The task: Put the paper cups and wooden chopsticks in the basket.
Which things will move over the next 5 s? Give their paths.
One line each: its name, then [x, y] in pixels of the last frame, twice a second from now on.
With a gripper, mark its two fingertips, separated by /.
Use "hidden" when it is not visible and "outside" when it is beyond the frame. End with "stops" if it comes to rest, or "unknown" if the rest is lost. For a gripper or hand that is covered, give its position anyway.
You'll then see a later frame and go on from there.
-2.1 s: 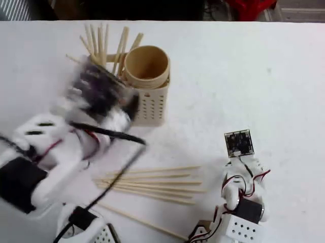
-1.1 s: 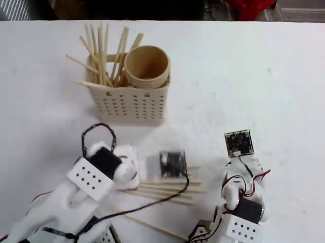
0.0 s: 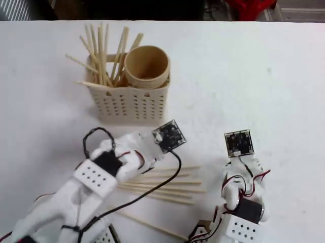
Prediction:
wooden chopstick: [152, 170] [152, 170] [152, 170] [152, 169] [152, 169] [150, 163] [147, 155] [147, 151] [146, 129] [122, 72] [104, 33]
left gripper: [145, 159]/[151, 169] [158, 163]/[162, 173] [155, 164]/[159, 173] [156, 166]/[158, 171] [155, 167]/[157, 171] [153, 161]/[154, 164] [150, 152]/[151, 156] [150, 148]/[152, 152] [146, 126]/[149, 129] [120, 69]/[125, 71] [103, 11]/[110, 11]

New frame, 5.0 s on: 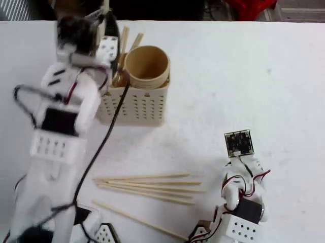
wooden chopstick: [104, 33] [129, 42] [128, 60] [128, 64] stops
left gripper: [103, 11]/[110, 11] [110, 17]/[124, 19] [111, 52]/[127, 56] [142, 137]/[150, 148] [149, 174]/[151, 186] [154, 171]/[155, 182] [155, 172]/[155, 182] [152, 169]/[153, 179] stops

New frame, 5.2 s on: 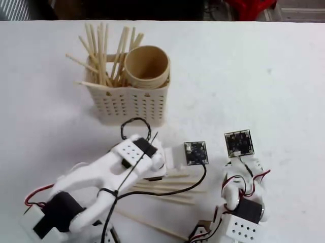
left gripper: [152, 169]/[153, 179] [152, 169]/[153, 179] [152, 169]/[153, 179] [152, 169]/[153, 179] [152, 169]/[153, 179] [152, 169]/[153, 179] [152, 169]/[153, 179] [153, 166]/[154, 177] [154, 162]/[155, 173] [155, 164]/[156, 175] [157, 173]/[157, 183]

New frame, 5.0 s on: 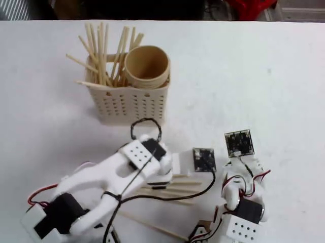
wooden chopstick: [142, 177] [141, 176] [140, 170] [141, 150] [139, 115] [130, 84] [127, 76] [124, 68] stops
left gripper: [157, 173]/[157, 183] [158, 173]/[158, 179] [156, 166]/[157, 171] [155, 145]/[156, 149] [150, 101]/[154, 105] [135, 64]/[143, 67] [121, 59]/[131, 62] [106, 54]/[120, 58] [125, 122]/[133, 131] [147, 163]/[148, 174] [159, 169]/[159, 178]

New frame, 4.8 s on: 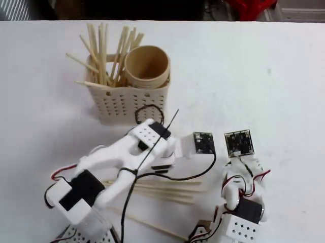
wooden chopstick: [154, 182] [154, 182] [154, 181] [148, 156] [148, 121] [116, 62] [94, 29] [105, 44] [115, 52] stops
left gripper: [159, 165]/[160, 174] [159, 175]/[159, 184] [156, 178]/[156, 183] [149, 154]/[150, 157] [148, 118]/[150, 122] [113, 48]/[118, 49] [88, 11]/[97, 11] [88, 36]/[103, 37] [97, 91]/[113, 96] [124, 154]/[129, 165] [142, 177]/[142, 188]

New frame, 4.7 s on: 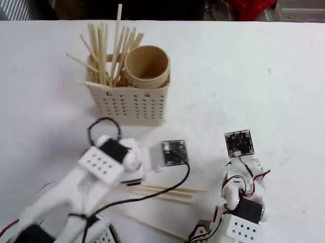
wooden chopstick: [157, 186] [156, 191] [156, 191] [153, 183] [142, 148] [145, 152] stops
wooden chopstick: [144, 189] [144, 191] [144, 191] [141, 184] [132, 151] [133, 155] stops
wooden chopstick: [146, 194] [146, 194] [146, 194] [146, 194] [146, 194] [146, 194] [146, 194] [145, 190] [143, 176] [142, 160] [142, 159]
left gripper: [133, 169]/[135, 180] [149, 183]/[148, 193] [145, 186]/[144, 193] [140, 180]/[140, 185] [132, 149]/[134, 155] [130, 158]/[133, 167] [124, 185]/[125, 194] [125, 186]/[125, 192] [125, 178]/[126, 183] [123, 166]/[125, 170] [119, 177]/[119, 186]

